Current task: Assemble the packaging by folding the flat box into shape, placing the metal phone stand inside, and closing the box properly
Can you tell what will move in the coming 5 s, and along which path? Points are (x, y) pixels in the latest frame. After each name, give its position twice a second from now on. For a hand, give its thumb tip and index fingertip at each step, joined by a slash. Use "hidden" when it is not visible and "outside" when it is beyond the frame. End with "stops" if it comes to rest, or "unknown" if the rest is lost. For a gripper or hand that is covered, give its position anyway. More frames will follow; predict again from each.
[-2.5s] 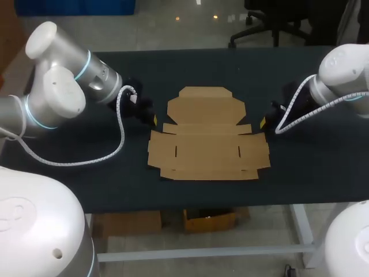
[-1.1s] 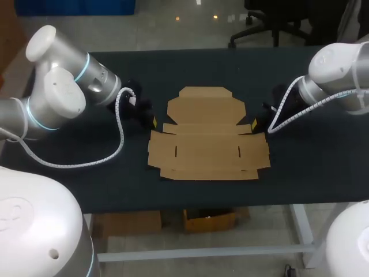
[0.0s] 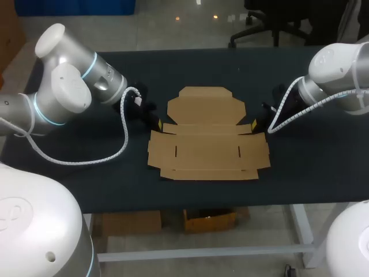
robot's left gripper: (158, 125) (160, 126) (161, 125) (160, 125) (160, 126) (160, 125) (161, 126) (162, 124) (164, 126) (165, 125) (167, 123)
robot's right gripper: (257, 128) (257, 128) (256, 127) (255, 128) (256, 129) (253, 127) (253, 127) (252, 127) (250, 127) (248, 126) (247, 125)

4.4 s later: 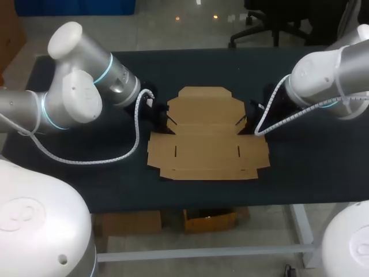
robot's left gripper: (165, 125) (167, 124) (170, 123) (173, 123) (174, 123) (175, 123) (176, 124) (178, 125) (180, 125) stops
robot's right gripper: (249, 126) (247, 126) (244, 125) (239, 123) (238, 123) (235, 123) (234, 124) (233, 125) (232, 126) (232, 128) (234, 126)

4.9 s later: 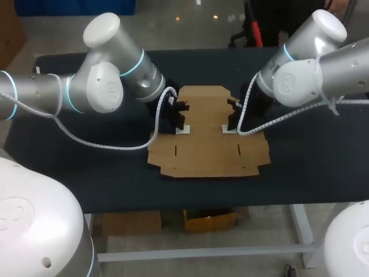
hand on the right: (326, 8)/(330, 13) (333, 3)/(336, 5) outside (357, 13)/(362, 18) (361, 13)/(365, 17) (361, 13)/(364, 17) (359, 12)/(363, 16) (361, 16)/(364, 23) outside outside outside
robot's left gripper: (181, 124) (178, 119) (170, 118) (162, 119) (159, 122) (154, 125) (153, 134) (151, 151) (146, 159) stops
robot's right gripper: (232, 127) (244, 122) (253, 122) (263, 125) (268, 125) (272, 124) (277, 133) (284, 147) (288, 155) (288, 155) (290, 159)

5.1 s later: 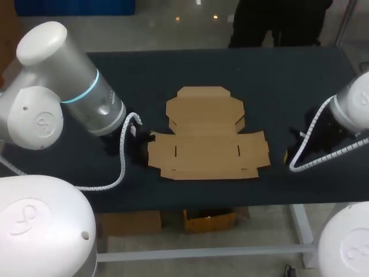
hand on the right: outside outside (357, 6)/(362, 10) (355, 14)/(358, 18) (353, 22)/(355, 26) stops
robot's left gripper: (144, 161) (143, 165) (144, 169) (147, 173) (149, 173) (149, 173) (149, 174) (152, 176) (155, 176) stops
robot's right gripper: (290, 161) (289, 166) (284, 169) (281, 171) (279, 173) (277, 174) (272, 174) (270, 173) (268, 174) (265, 175) (264, 173)

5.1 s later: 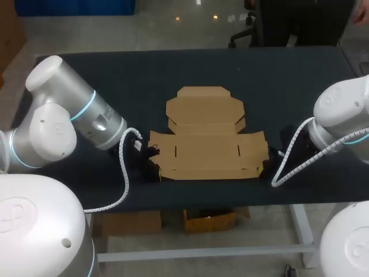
hand on the left: outside outside outside outside outside (220, 2)/(217, 4) outside outside outside (150, 3)/(147, 6) (153, 4)/(151, 8)
hand on the right: (353, 20)/(356, 24) (353, 20)/(356, 24) (353, 20)/(355, 24) (351, 20)/(354, 24) (346, 19)/(349, 24) (314, 8)/(318, 13) (289, 5)/(292, 7) (288, 2)/(291, 8) (278, 13)/(281, 19) (255, 8)/(258, 11) outside
robot's left gripper: (157, 175) (159, 175) (158, 176) (158, 176) (159, 176) (160, 174) (159, 172) (161, 171) (163, 170) (165, 171) (167, 170)
robot's right gripper: (264, 173) (264, 172) (266, 177) (261, 176) (260, 173) (260, 173) (259, 172) (259, 171) (258, 170) (254, 168) (253, 167)

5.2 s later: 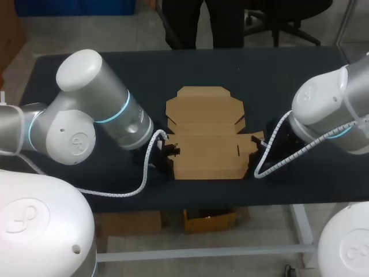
hand on the left: (156, 5)/(153, 9) (171, 4)/(168, 7) (183, 2)/(180, 6) outside outside outside outside outside outside outside outside
hand on the right: outside outside (279, 9)/(280, 14) (289, 11)/(290, 15) (293, 11)/(294, 16) (294, 11)/(295, 16) (293, 12)/(294, 17) (291, 13)/(293, 17) (292, 13)/(294, 17) (287, 10)/(289, 15) (285, 9)/(286, 13)
robot's left gripper: (168, 170) (172, 169) (175, 169) (177, 169) (179, 169) (179, 168) (177, 170) (178, 170) (180, 170) stops
robot's right gripper: (252, 167) (249, 165) (245, 166) (245, 168) (245, 169) (245, 170) (243, 171) (239, 170) (238, 172) (237, 175) (237, 176)

